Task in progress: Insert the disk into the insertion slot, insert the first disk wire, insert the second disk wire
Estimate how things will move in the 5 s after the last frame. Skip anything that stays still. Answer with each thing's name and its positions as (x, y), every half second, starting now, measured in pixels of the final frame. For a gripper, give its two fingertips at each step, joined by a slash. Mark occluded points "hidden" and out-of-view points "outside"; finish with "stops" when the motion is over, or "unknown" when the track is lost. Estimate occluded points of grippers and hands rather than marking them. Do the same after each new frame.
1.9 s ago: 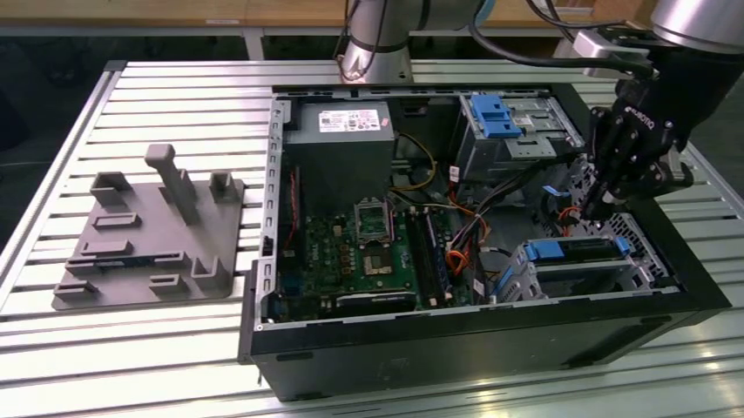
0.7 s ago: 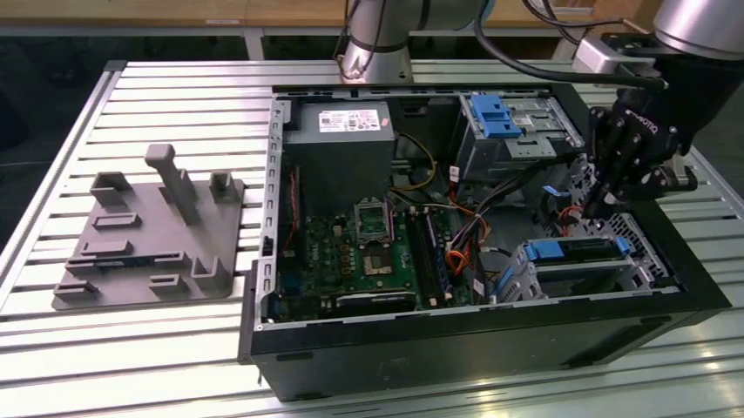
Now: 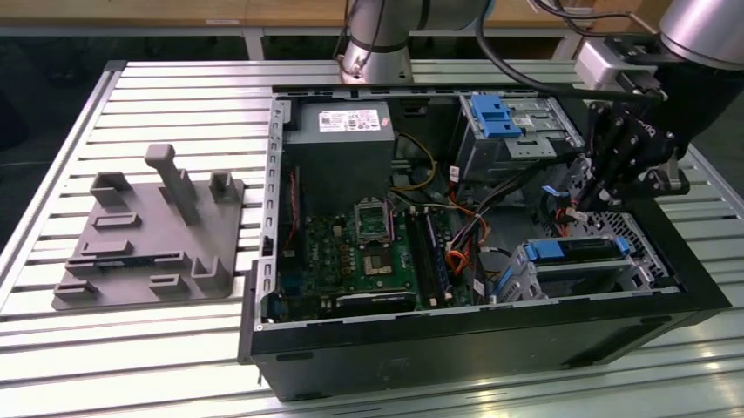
orange and red disk power cable: (565, 217) (567, 217) (568, 217) (567, 217) (566, 217) (566, 217) (569, 216) (573, 218) (576, 221) stops
gripper: (586, 204)/(588, 208) (589, 210)/(592, 214) (588, 207)/(591, 212) (587, 204)/(590, 209) (587, 204)/(590, 209) (587, 204)/(590, 209) (590, 208)/(592, 213) (595, 213)/(598, 218) (600, 220)/(603, 225) (602, 224)/(605, 229) (602, 227)/(604, 232)

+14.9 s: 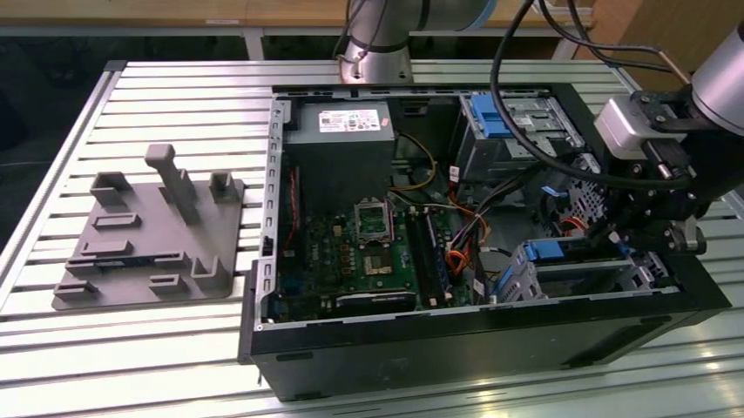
gripper: (595, 240)/(598, 245) (592, 236)/(599, 249) (595, 226)/(605, 247) (605, 211)/(616, 232) (607, 208)/(618, 229) (607, 208)/(618, 229) (607, 208)/(618, 229) (603, 203)/(615, 223) stops

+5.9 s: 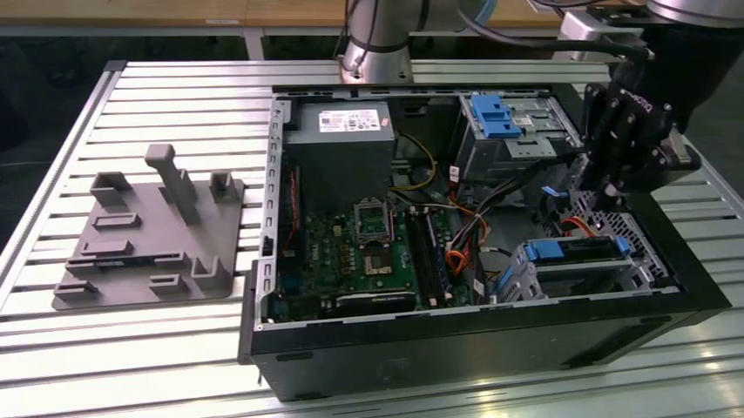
gripper: (585, 191)/(597, 208) (581, 189)/(593, 205) (576, 182)/(588, 197) (571, 183)/(584, 197) (572, 183)/(585, 196) (578, 183)/(592, 196) (573, 186)/(588, 199) (565, 188)/(579, 201) (555, 191)/(570, 203) stops

